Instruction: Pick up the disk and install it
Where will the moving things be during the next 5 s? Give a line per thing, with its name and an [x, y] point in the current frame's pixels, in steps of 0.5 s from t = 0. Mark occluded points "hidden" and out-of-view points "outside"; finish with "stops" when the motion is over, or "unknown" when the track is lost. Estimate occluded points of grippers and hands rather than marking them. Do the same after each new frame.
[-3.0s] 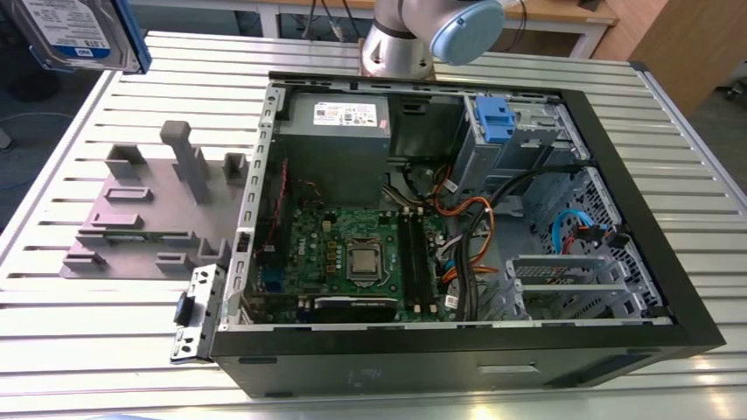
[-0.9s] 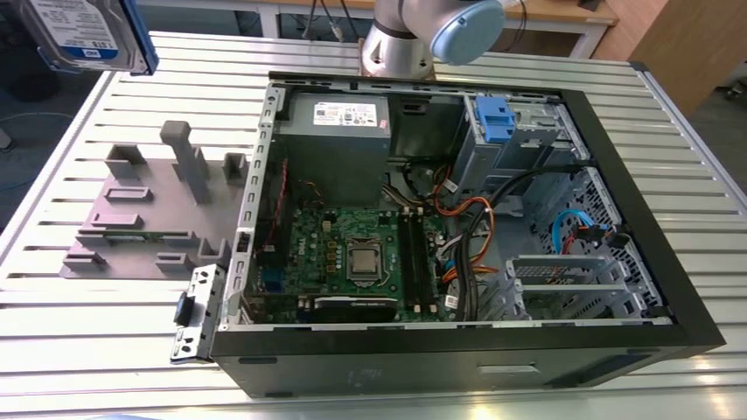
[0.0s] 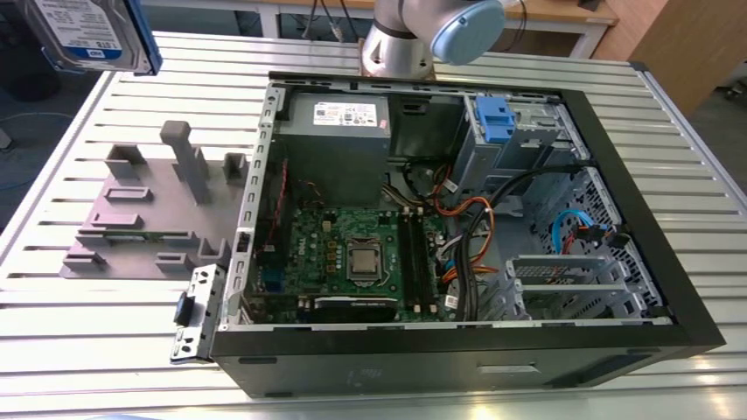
hard drive in blue caddy: [88, 24] [90, 24] [92, 24] [94, 24] [97, 24] [100, 24] [102, 24] [105, 25] [108, 26] stops

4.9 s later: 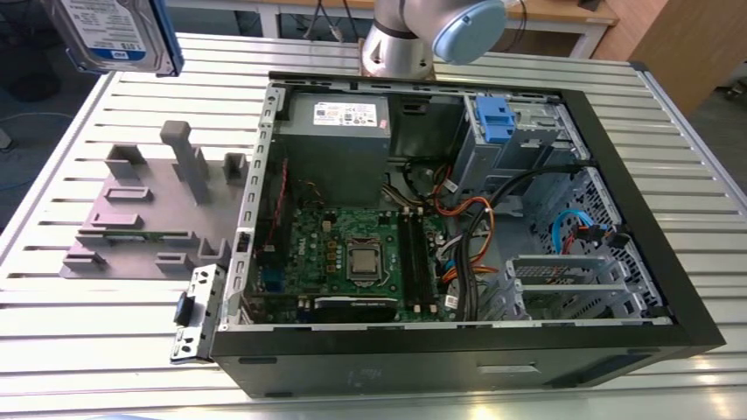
hard drive in blue caddy: [113, 26] [115, 26] [117, 26] [119, 26] [122, 26] [124, 26] [125, 26] [128, 26] [130, 26] stops

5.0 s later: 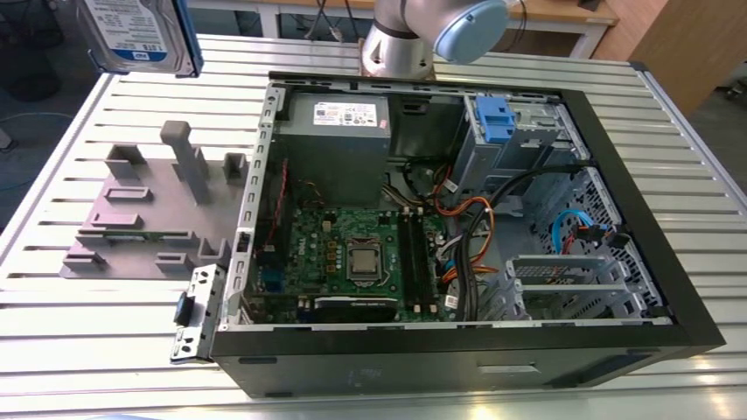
hard drive in blue caddy: [135, 26] [137, 26] [139, 26] [141, 26] [144, 26] [146, 26] [148, 26] [150, 27] stops

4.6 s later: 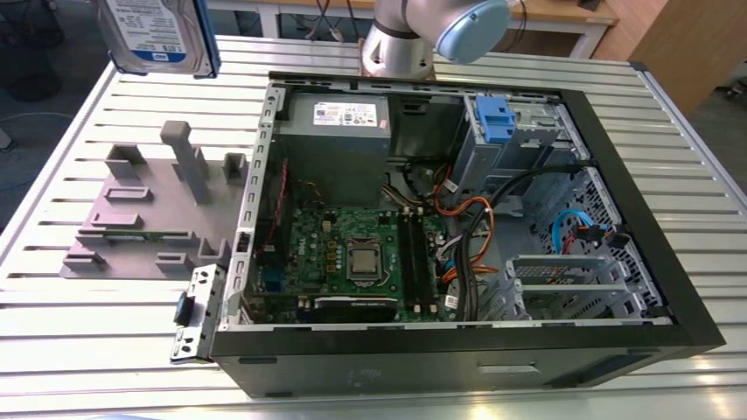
hard drive in blue caddy: [154, 27] [156, 27] [158, 27] [161, 27] [162, 27] [164, 27] [165, 27] [167, 27] stops

